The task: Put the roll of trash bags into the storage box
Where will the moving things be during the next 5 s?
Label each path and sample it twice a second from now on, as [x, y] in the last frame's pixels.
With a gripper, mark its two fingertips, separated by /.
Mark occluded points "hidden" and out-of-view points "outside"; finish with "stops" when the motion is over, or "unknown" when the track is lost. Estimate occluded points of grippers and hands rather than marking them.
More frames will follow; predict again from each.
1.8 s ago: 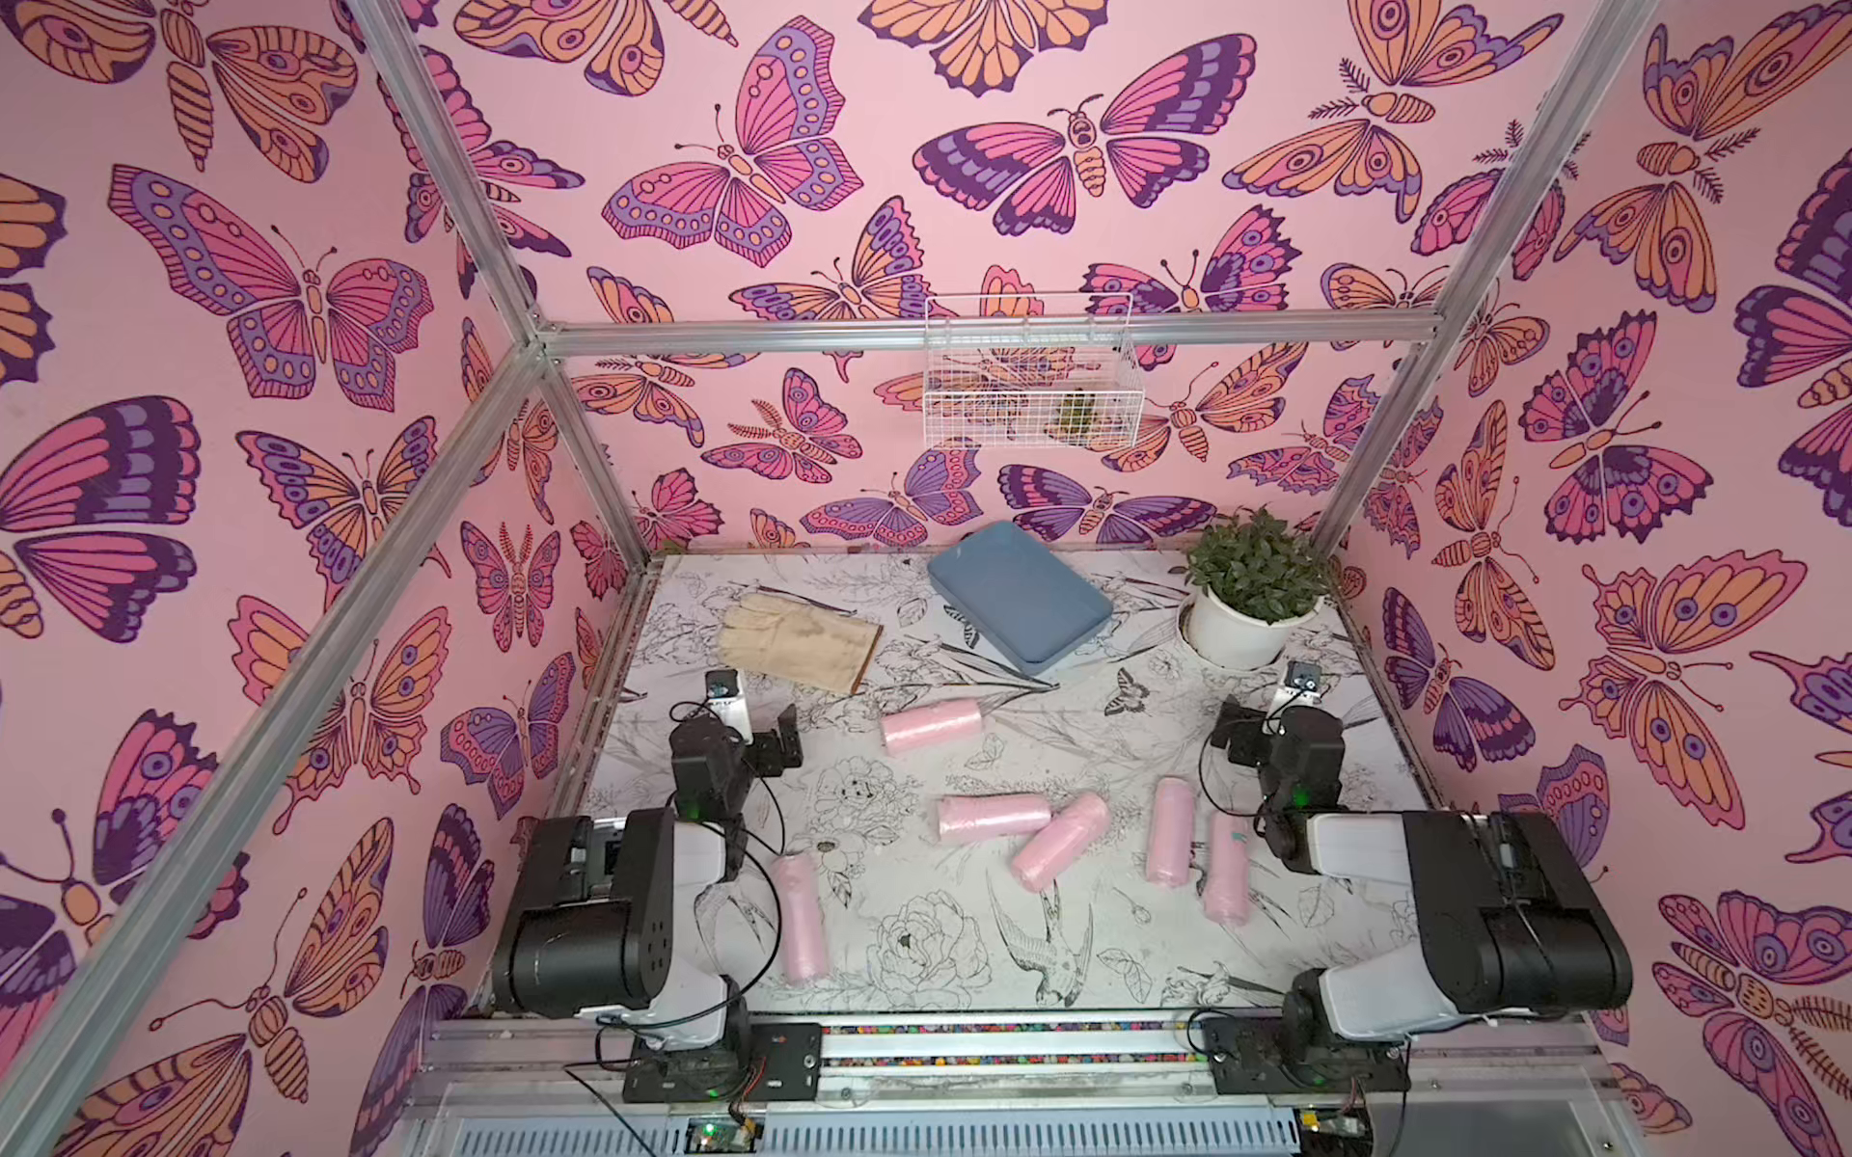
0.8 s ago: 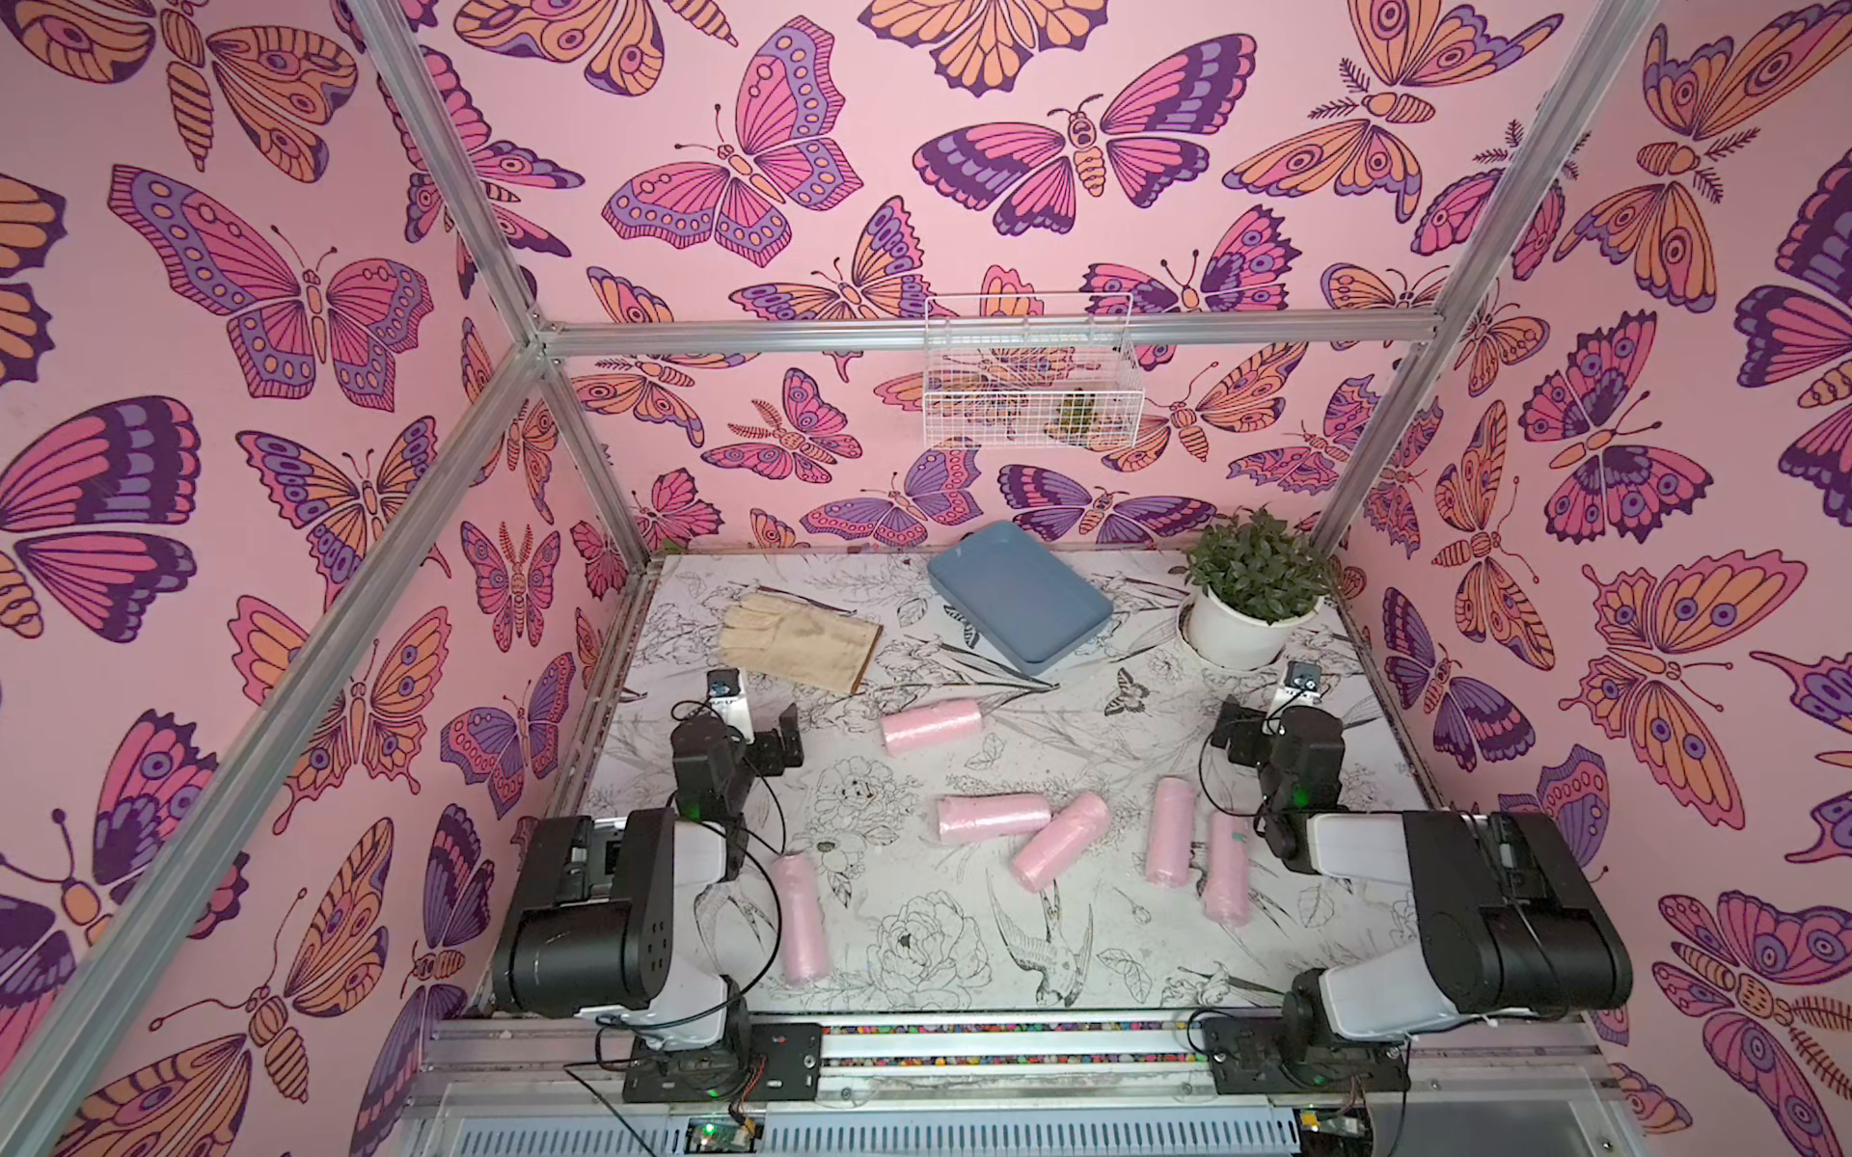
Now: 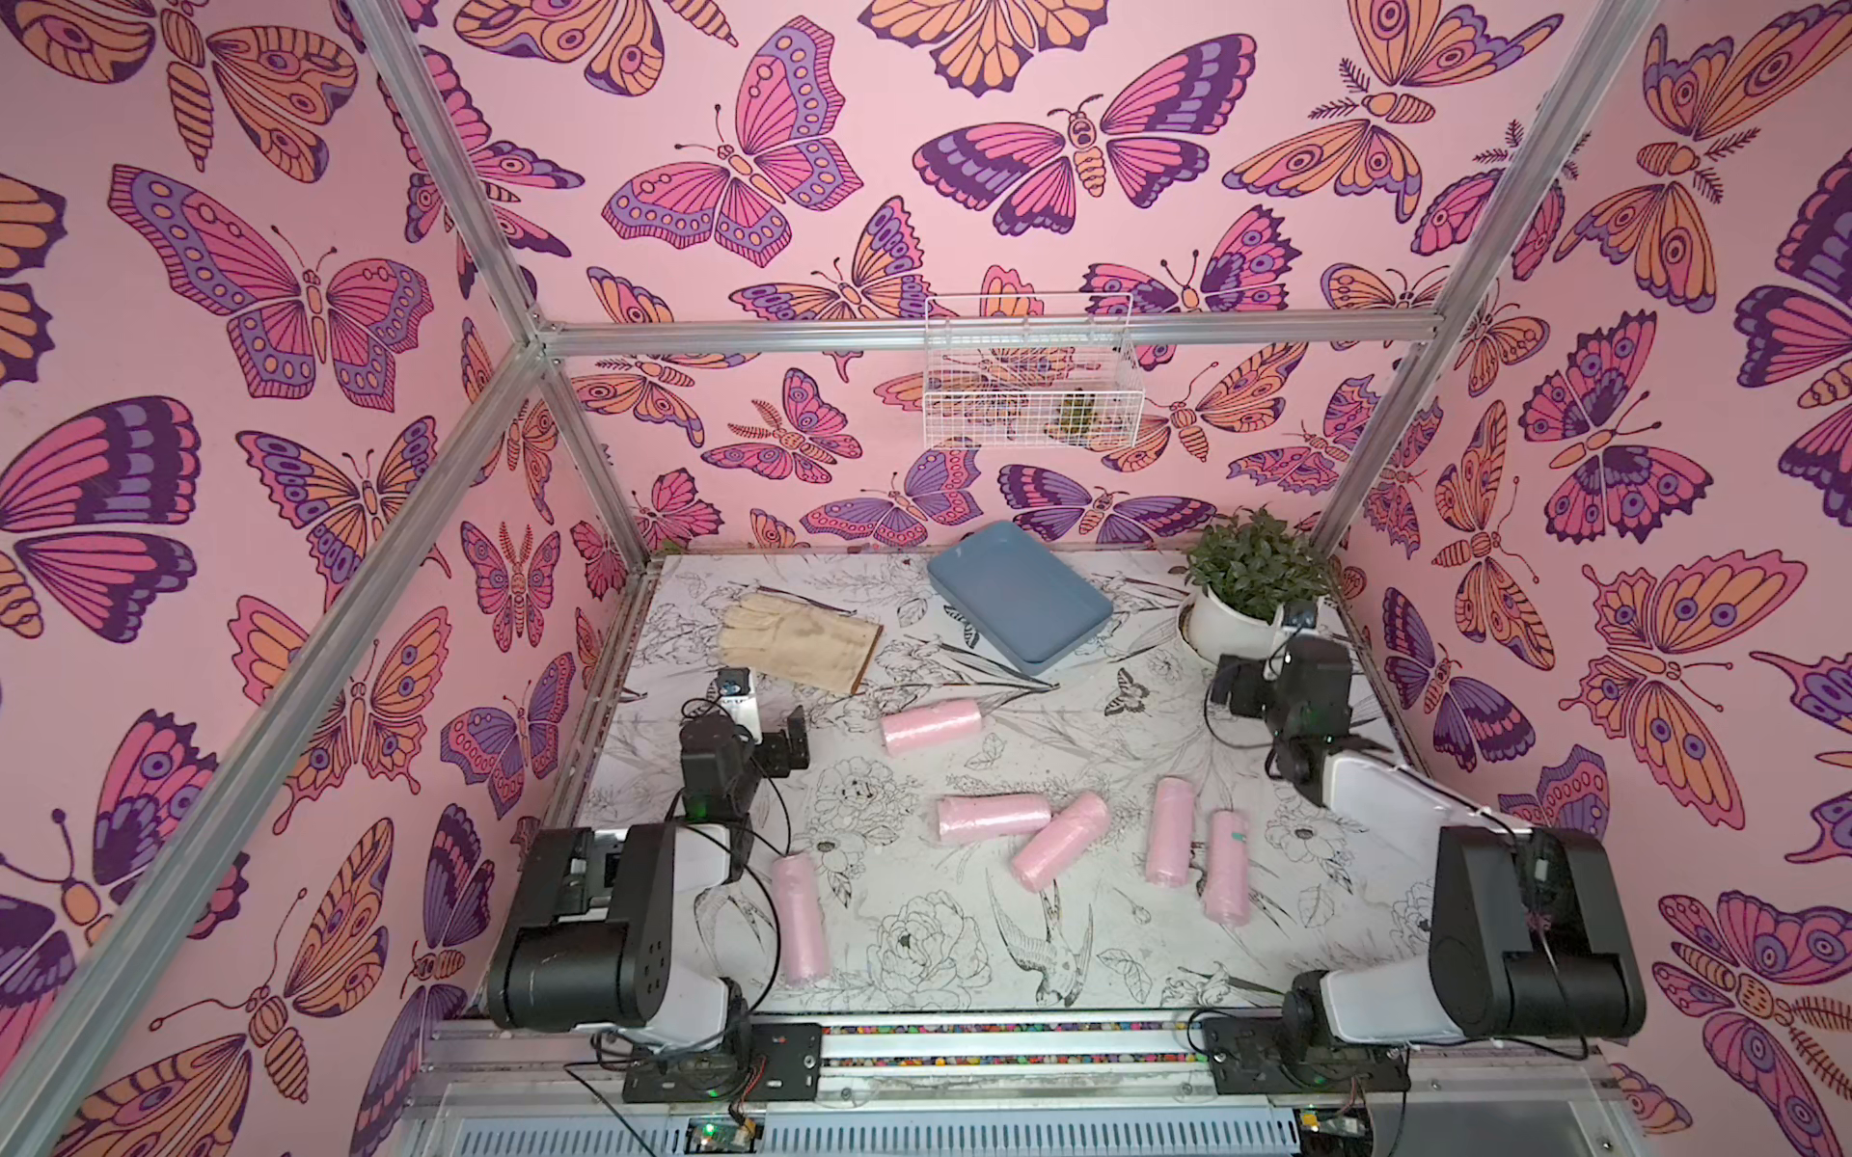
blue storage box: [1019, 596] [1019, 596] [1019, 596] [1005, 619] [989, 661] [989, 698] stops
pink trash bag roll: [932, 723] [932, 723] [932, 723] [932, 723] [930, 732] [924, 777] [923, 795] stops
left gripper: [799, 712]/[799, 752] [802, 683]/[807, 726] [845, 701]/[845, 738] [866, 710]/[862, 745] [872, 713]/[866, 747] [879, 718]/[873, 751] [890, 715]/[884, 745] [901, 701]/[895, 730] stops
right gripper: [1213, 697]/[1227, 662] [1094, 636]/[1102, 602] [1063, 632]/[1080, 616] [1054, 652]/[1071, 643] [1062, 687]/[1074, 679] [1066, 713]/[1079, 705] [1061, 706]/[1083, 698] [1109, 745]/[1144, 738] [1137, 800]/[1184, 804] [1140, 815]/[1188, 822] [1140, 822]/[1187, 830]

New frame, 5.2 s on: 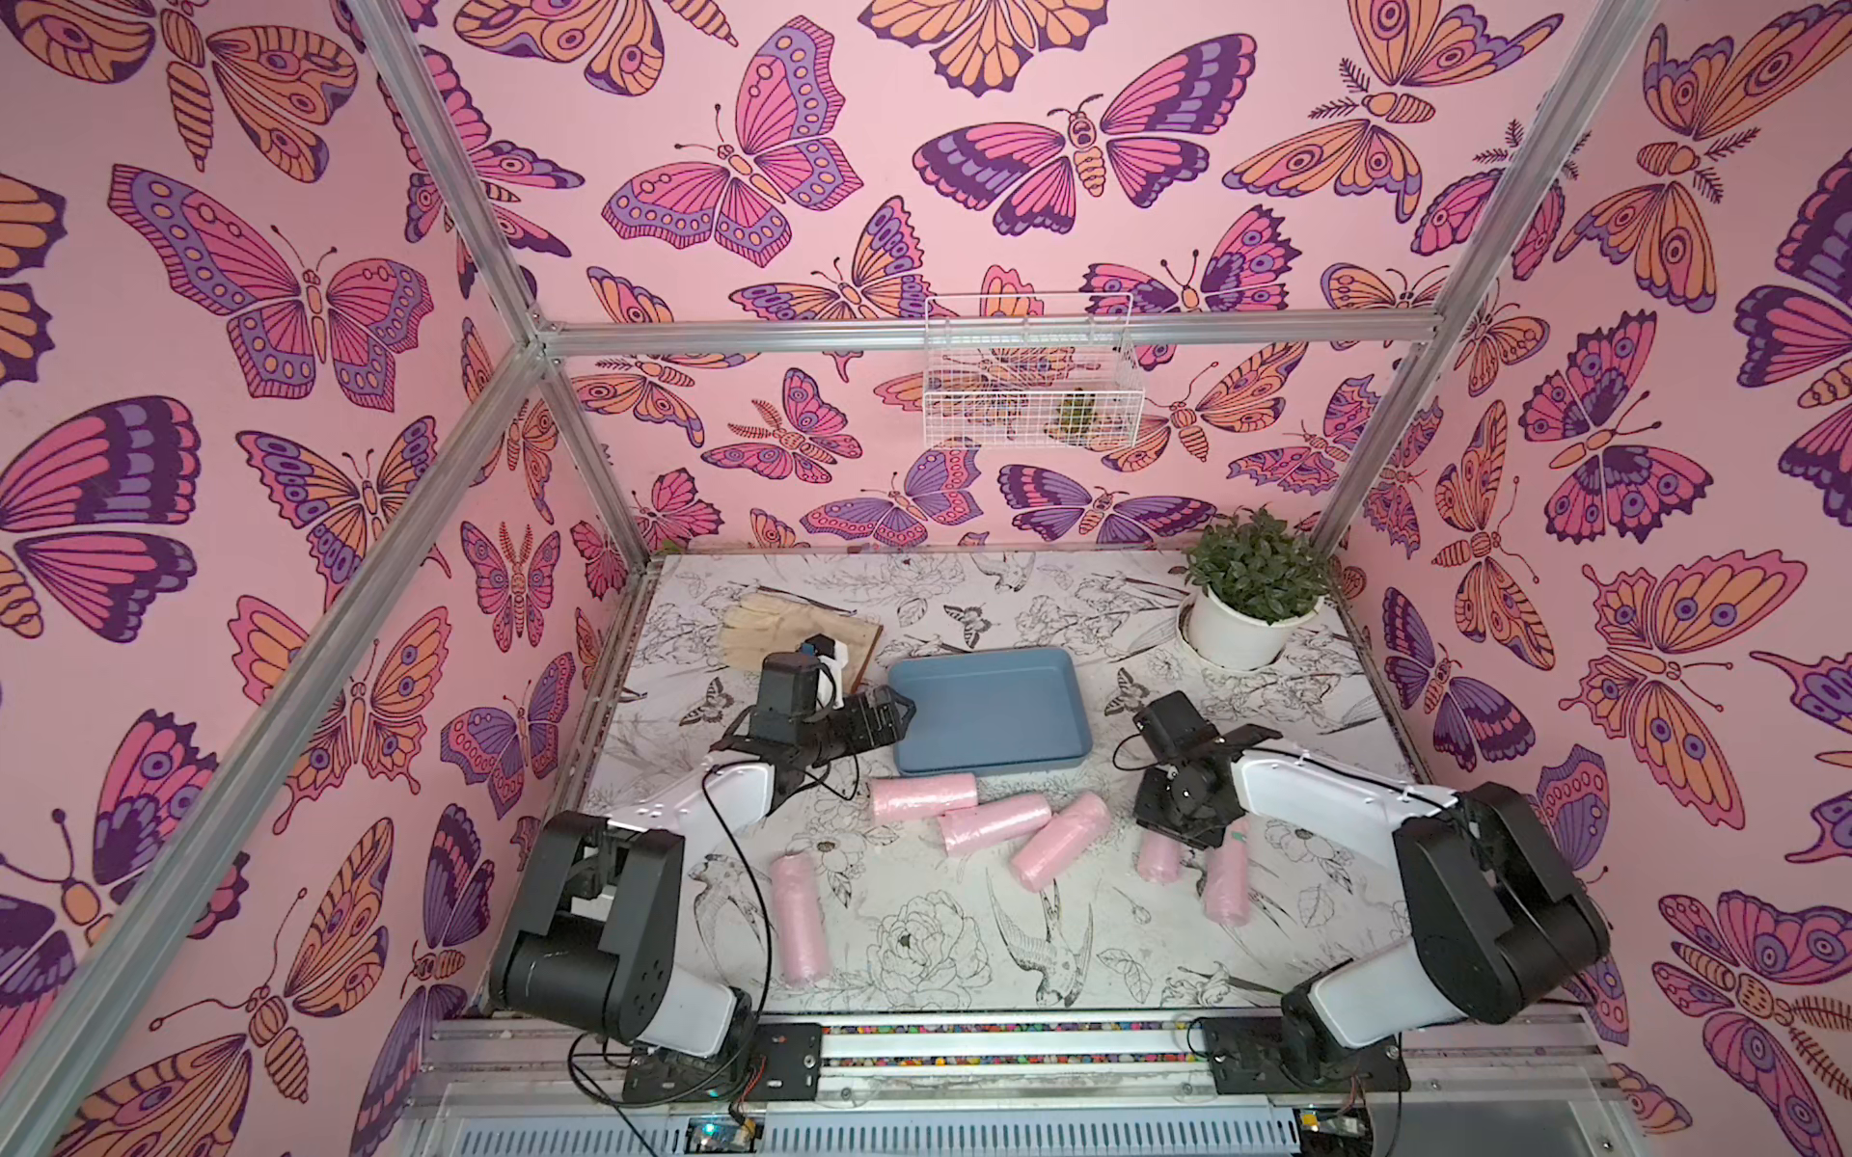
pink trash bag roll: [1166, 827] [1163, 824] [1157, 790] [1114, 732] [1059, 715] [1008, 688] [978, 691] [953, 702] [928, 712] [918, 716] [912, 719]
right gripper: [1140, 824]/[1186, 833] [1140, 816]/[1186, 824] [1134, 781]/[1181, 793] [1091, 726]/[1137, 738] [1036, 709]/[1082, 718] [987, 685]/[1031, 694] [958, 687]/[1002, 696] [933, 697]/[976, 706] [908, 707]/[951, 715] stops

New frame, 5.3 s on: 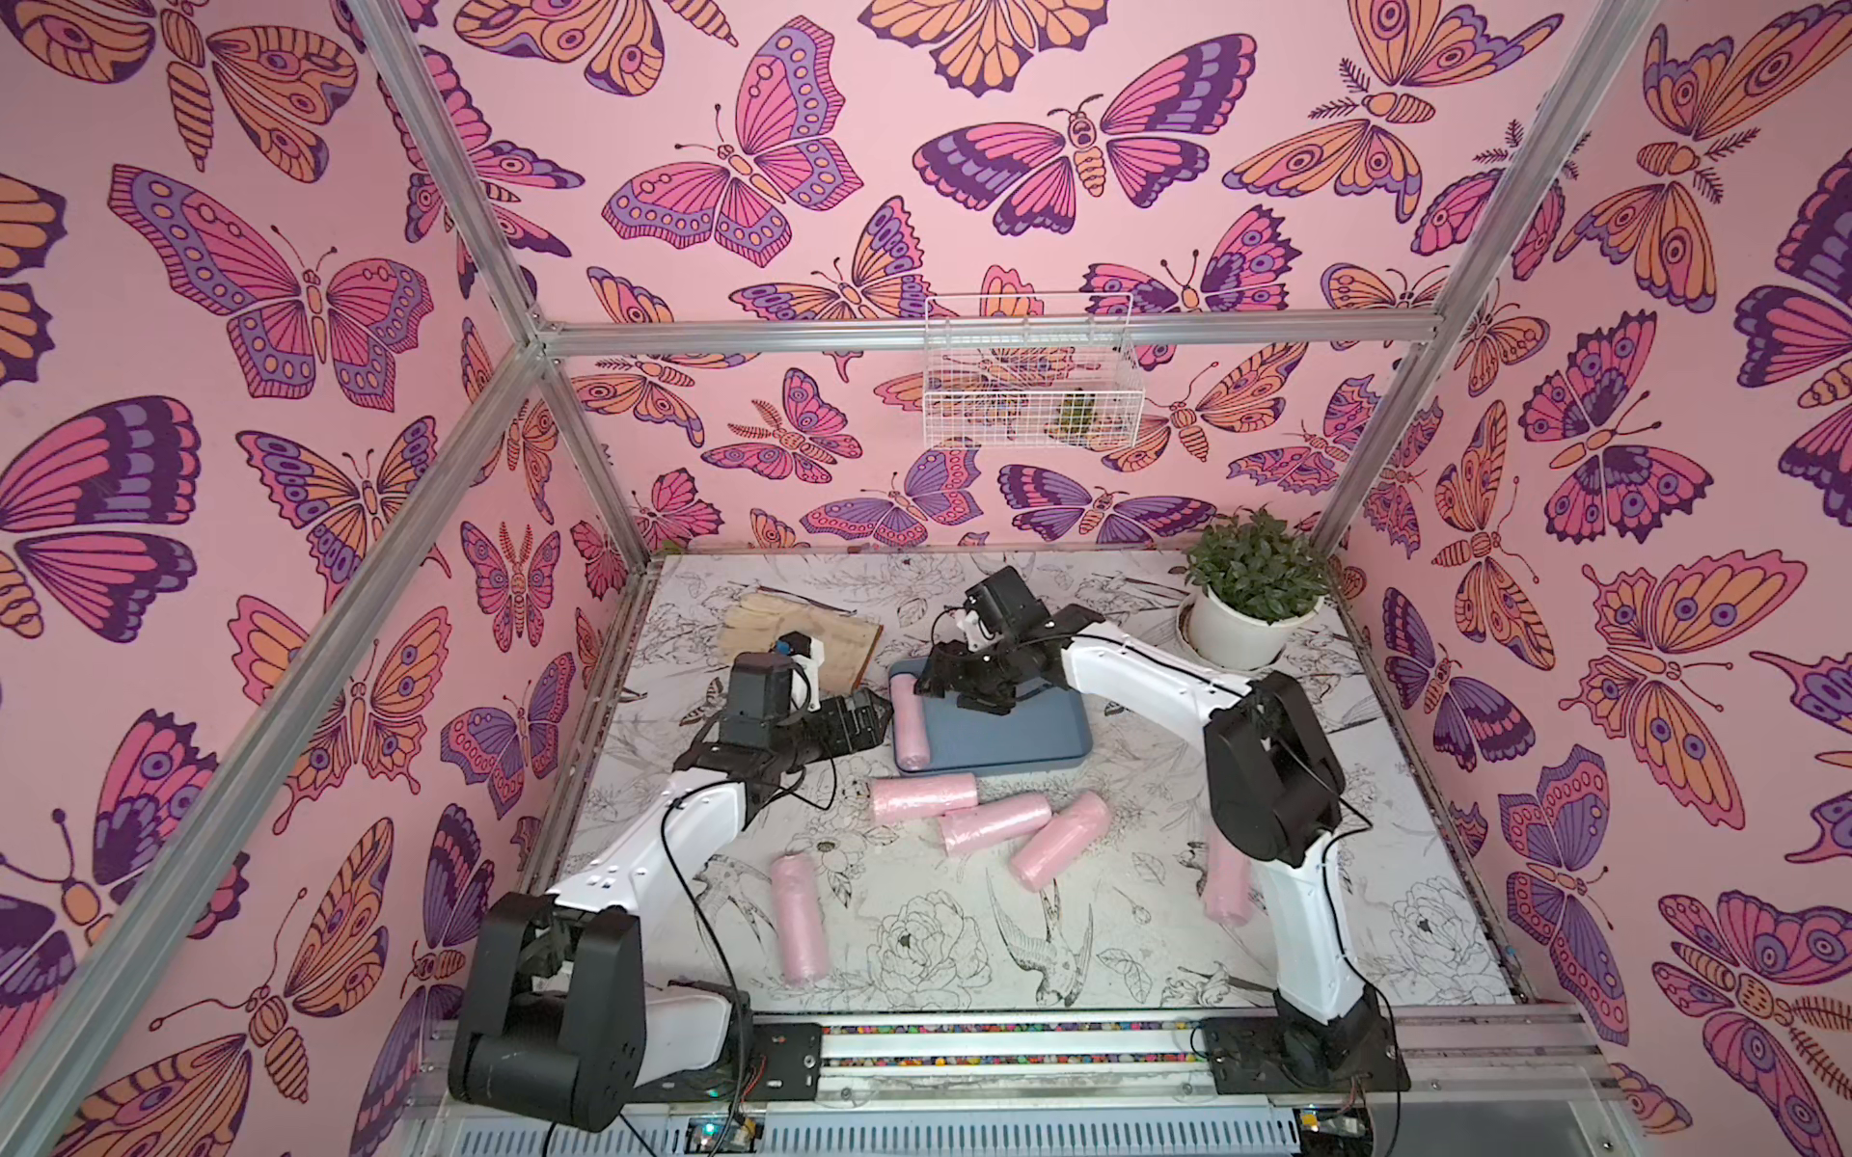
pink trash bag roll: [1227, 865] [1227, 865] [1227, 865] [1227, 865] [1227, 865] [1227, 865] [1210, 813] [1152, 757] [1080, 717] [1011, 704] [969, 707]
right gripper: [917, 688]/[964, 703] [1074, 750]/[1123, 765] [1165, 805]/[1225, 823] [1189, 838]/[1255, 858] [1196, 854]/[1255, 873] [1198, 859]/[1253, 876] [1184, 810]/[1236, 824] [1128, 756]/[1178, 769] [1059, 716]/[1106, 725] [993, 703]/[1037, 712] [952, 706]/[994, 716]

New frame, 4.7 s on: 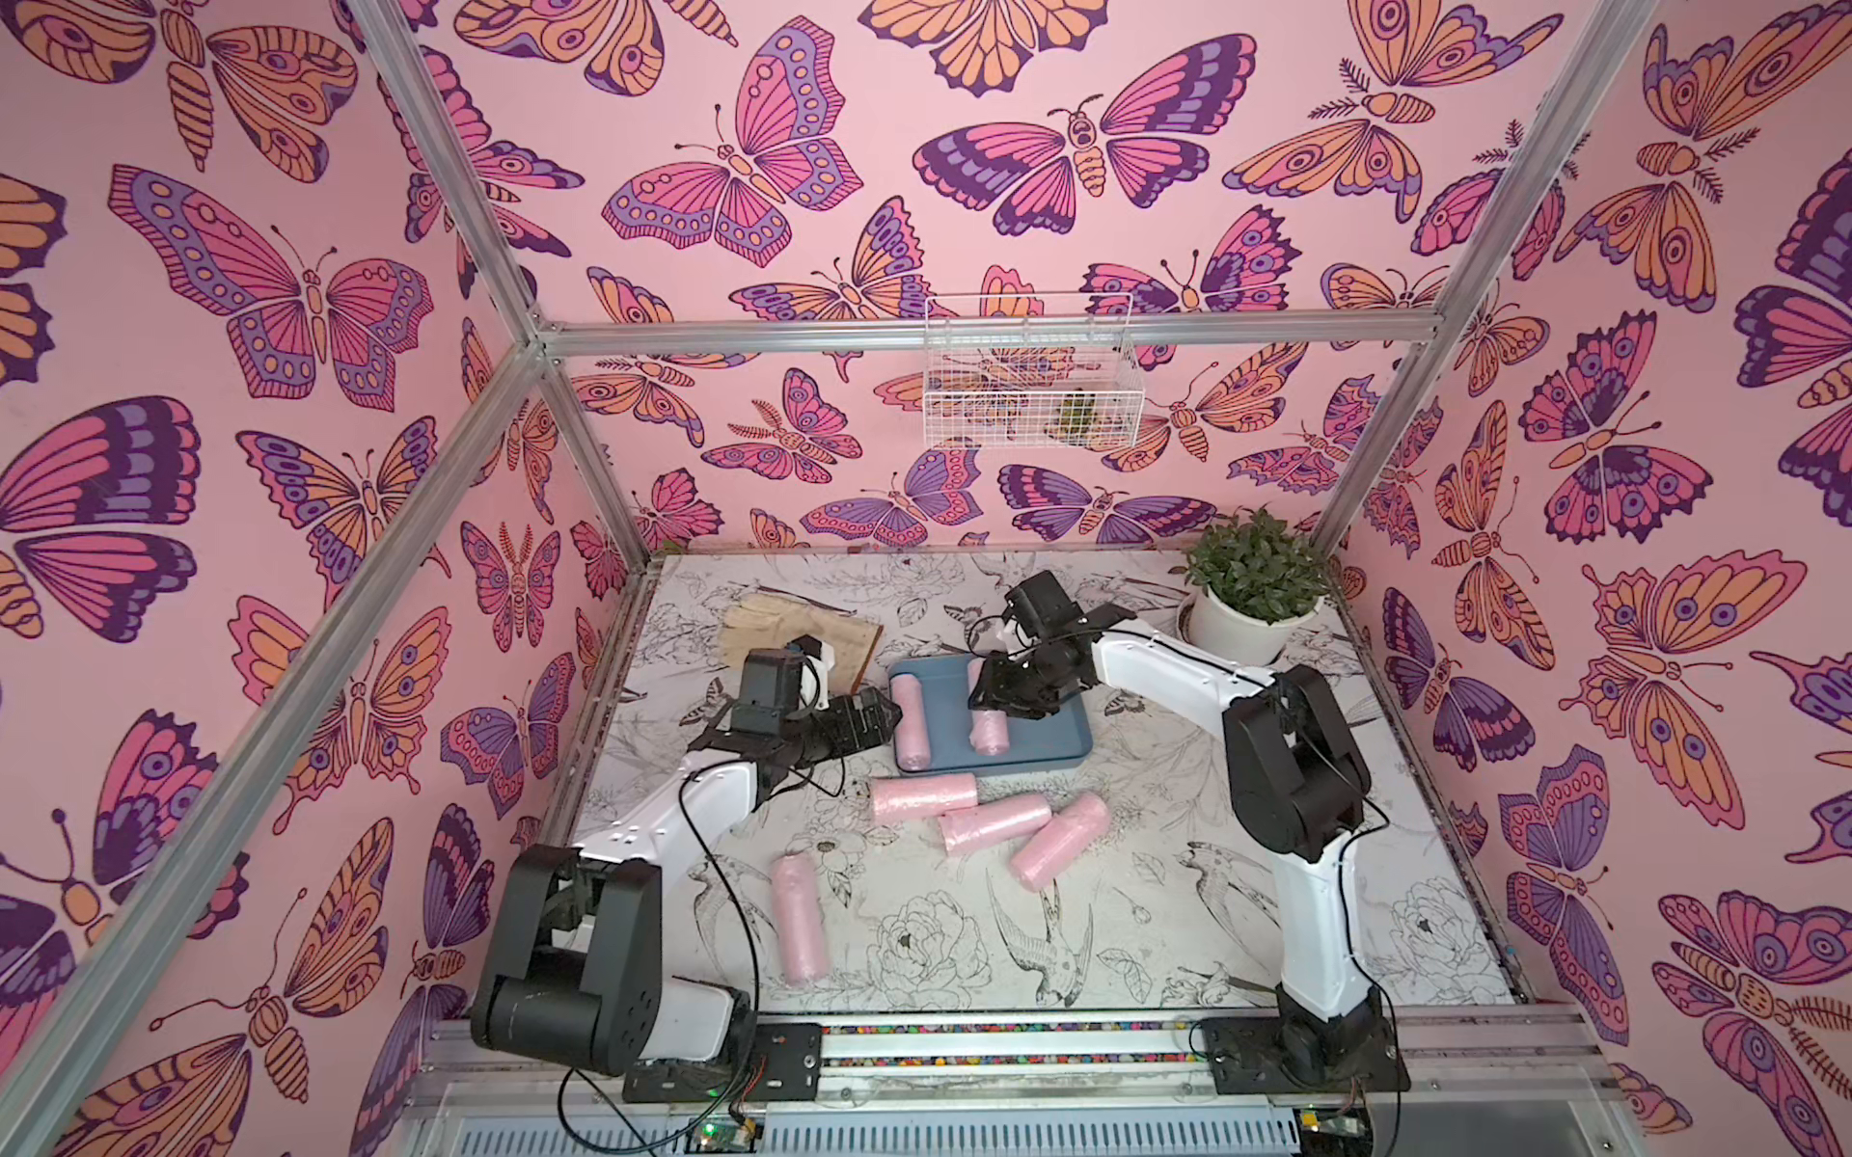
pink trash bag roll: [987, 703] [958, 710] [942, 717] stops
right gripper: [969, 703]/[1013, 712] [940, 708]/[982, 719] [925, 711]/[965, 723] [918, 712]/[966, 723] [915, 709]/[967, 723] [923, 694]/[973, 707] [968, 707]/[1017, 716] [1043, 787]/[1096, 797] [1049, 814]/[1104, 829] [1043, 826]/[1098, 840] [1049, 837]/[1104, 844]

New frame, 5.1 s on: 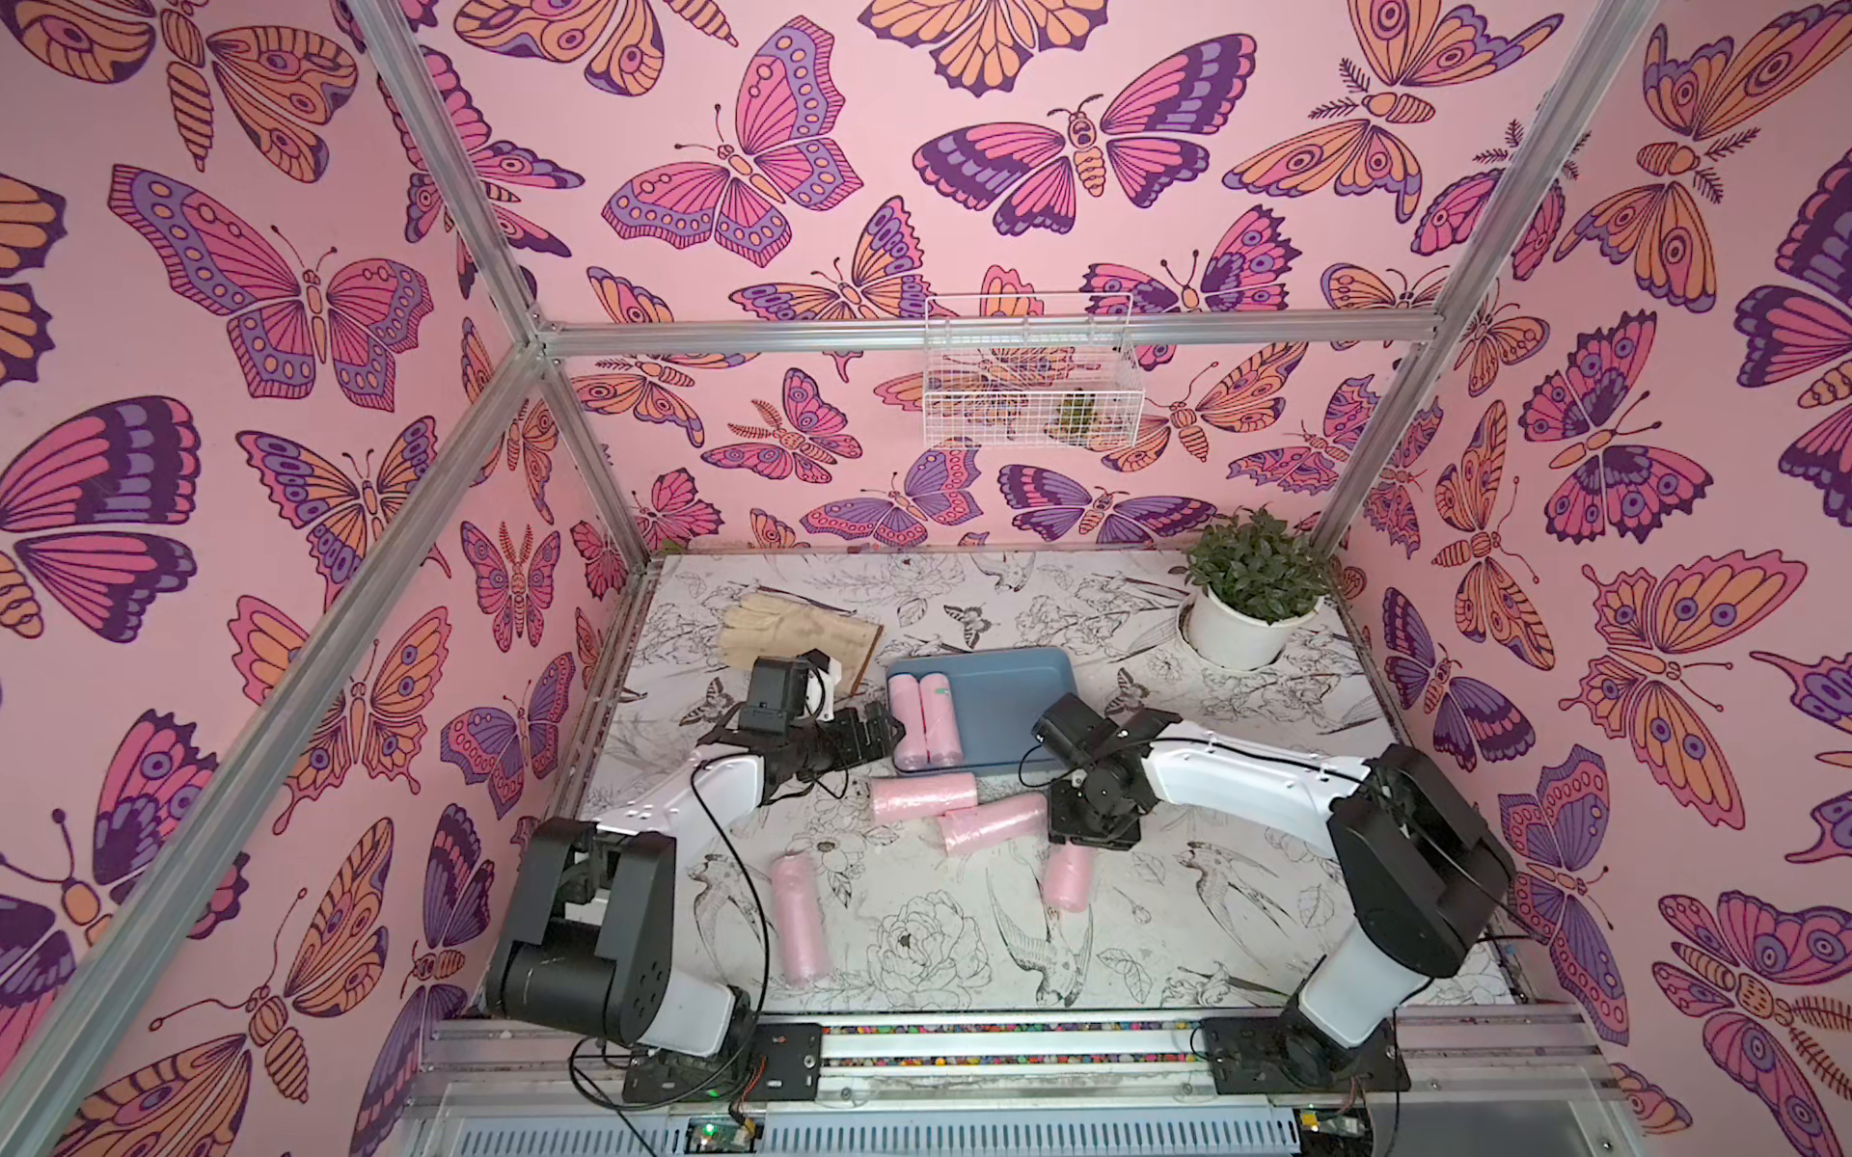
pink trash bag roll: [1071, 856] [1088, 853] [1088, 856] [1093, 856] [1099, 822] [1084, 769] [1037, 729] [998, 703] [984, 712] stops
right gripper: [1050, 839]/[1105, 845] [1059, 845]/[1117, 842] [1059, 859]/[1120, 856] [1067, 857]/[1122, 856] [1075, 821]/[1127, 825] [1061, 766]/[1110, 772] [1017, 724]/[1062, 730] [978, 700]/[1022, 706] [967, 709]/[1010, 717] [953, 705]/[998, 714] [943, 703]/[995, 714]

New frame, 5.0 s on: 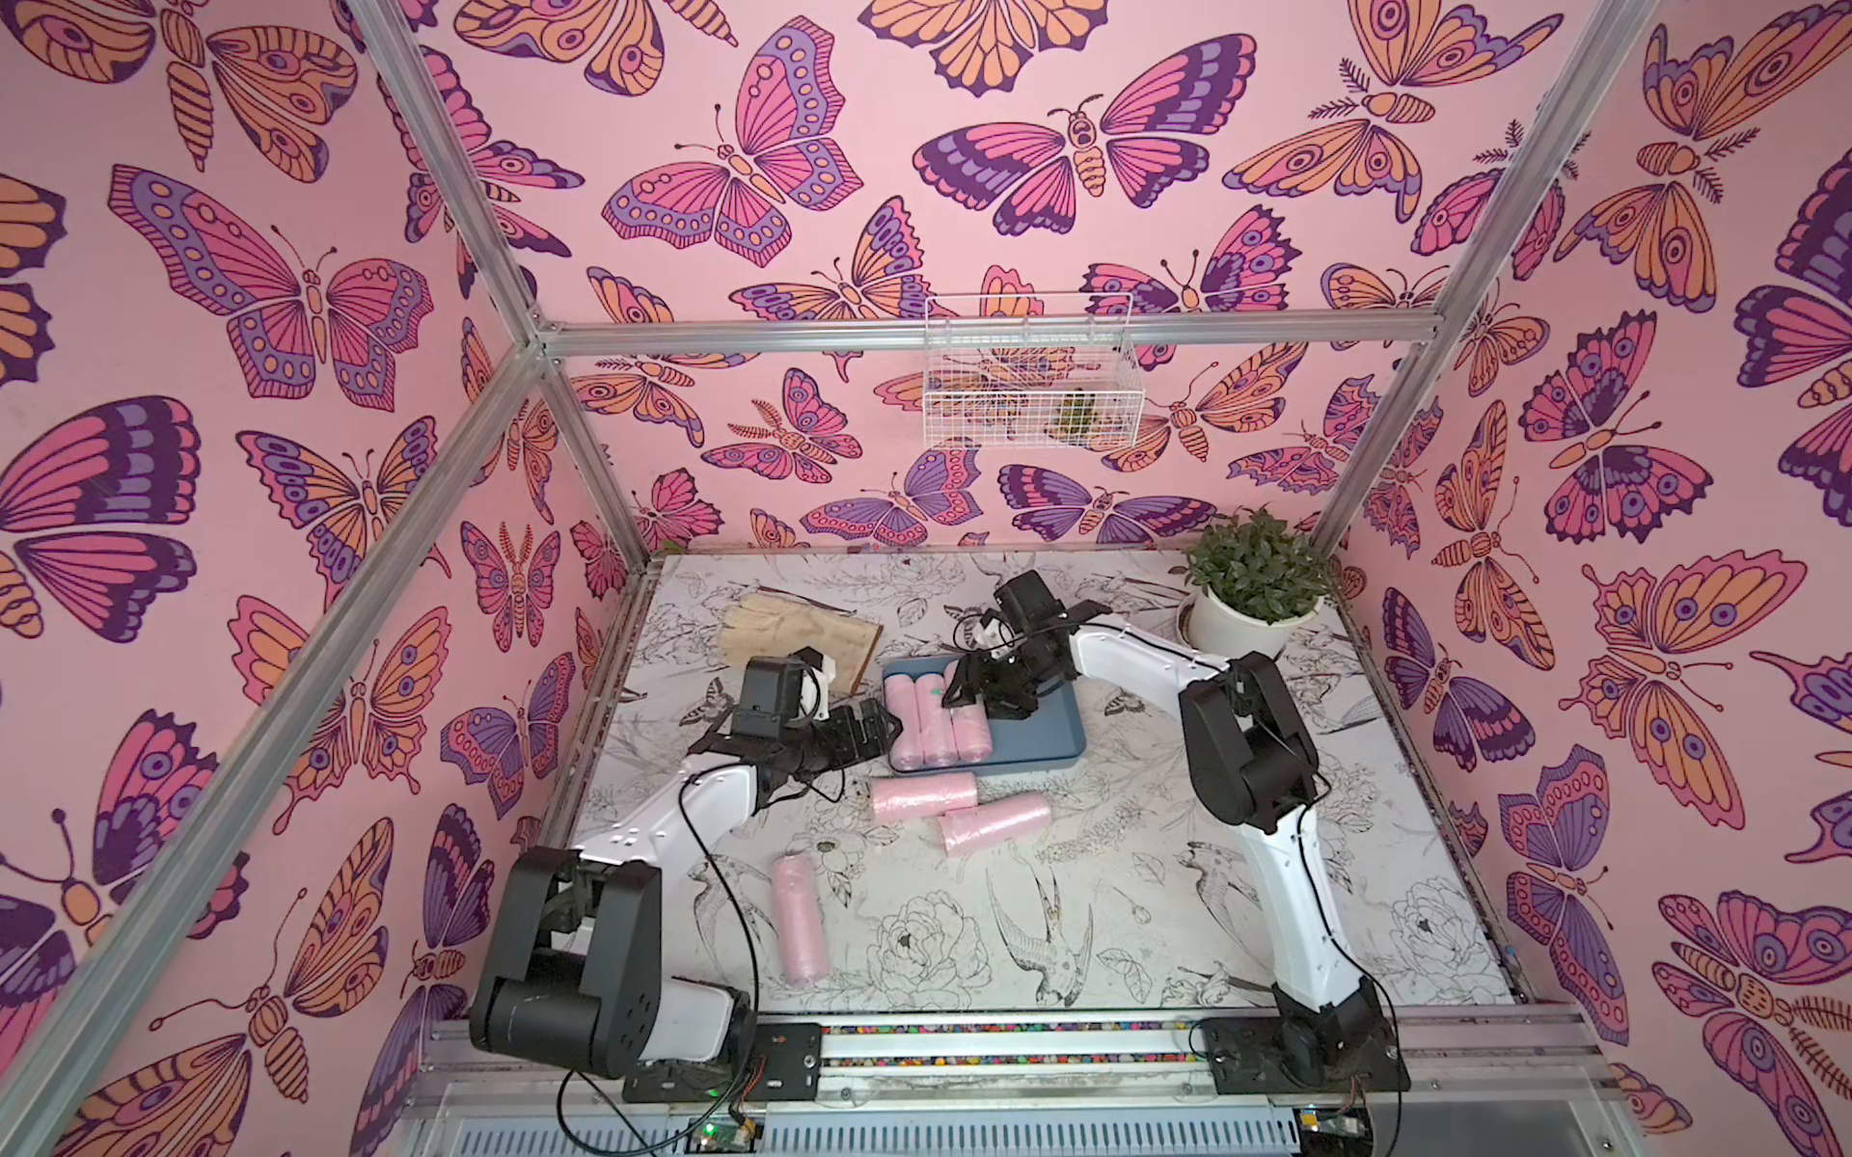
pink trash bag roll: [995, 821] [995, 821] [995, 821] [995, 821] [995, 821] [995, 821] [995, 821] [998, 824] [1010, 839] [1022, 868] [1022, 868]
right gripper: [943, 703]/[995, 714] [948, 699]/[998, 712] [958, 697]/[1006, 710] [977, 727]/[1009, 726] [997, 822]/[990, 782] [992, 846]/[990, 799] [990, 852]/[990, 801] [995, 853]/[1002, 804] [1004, 865]/[1022, 819] [1010, 900]/[1036, 848] [1013, 891]/[1039, 839]

